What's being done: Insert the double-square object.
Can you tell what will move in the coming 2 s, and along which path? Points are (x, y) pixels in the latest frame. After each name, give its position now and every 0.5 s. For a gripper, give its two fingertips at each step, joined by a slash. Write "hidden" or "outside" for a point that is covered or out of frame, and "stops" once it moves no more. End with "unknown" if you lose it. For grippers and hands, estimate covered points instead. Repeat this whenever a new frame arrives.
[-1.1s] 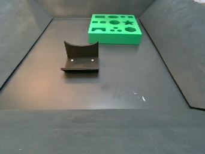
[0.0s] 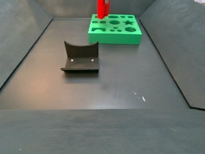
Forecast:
red double-square object: (103, 5) (102, 7) (100, 9) (99, 11) (100, 15)
robot gripper: (107, 3)/(101, 3) (104, 5)/(100, 4) (101, 7)/(99, 6) (99, 10)/(99, 8) (99, 14)/(101, 12)

